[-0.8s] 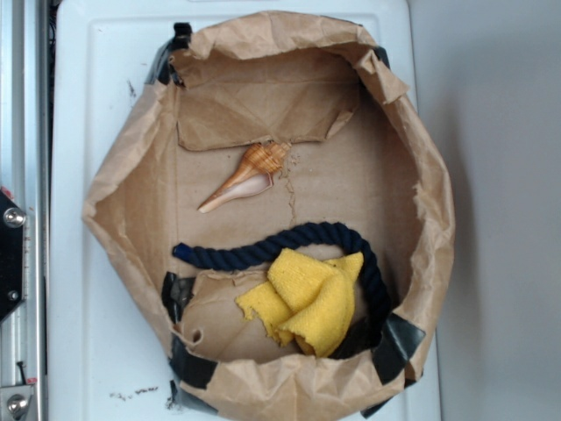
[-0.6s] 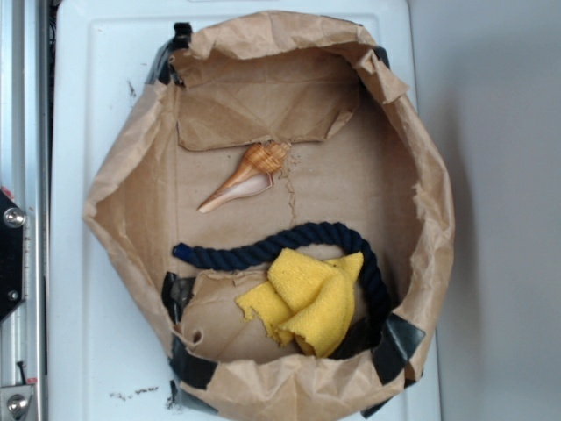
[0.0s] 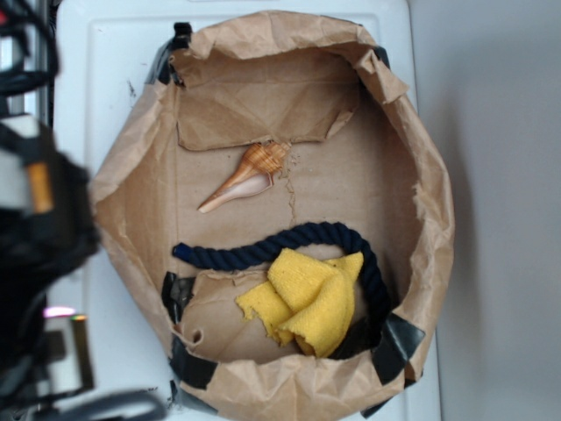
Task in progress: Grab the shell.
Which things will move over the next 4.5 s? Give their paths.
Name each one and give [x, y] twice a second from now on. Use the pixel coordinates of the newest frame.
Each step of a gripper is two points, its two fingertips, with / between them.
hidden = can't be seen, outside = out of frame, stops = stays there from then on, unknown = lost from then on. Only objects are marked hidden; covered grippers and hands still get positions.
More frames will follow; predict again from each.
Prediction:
orange spiral seashell: [251, 175] [251, 175] [251, 175] [251, 175] [251, 175] [251, 175] [244, 174] [229, 174] [224, 177] [226, 180]
black robot gripper: [68, 377]/[48, 294] [237, 282]/[214, 193] [267, 255]/[238, 169] [297, 228]/[263, 145] [304, 211]/[264, 137] [304, 195]/[260, 134] [292, 192]/[246, 138] [267, 204]/[224, 152] [264, 207]/[221, 155] [280, 211]/[238, 152]

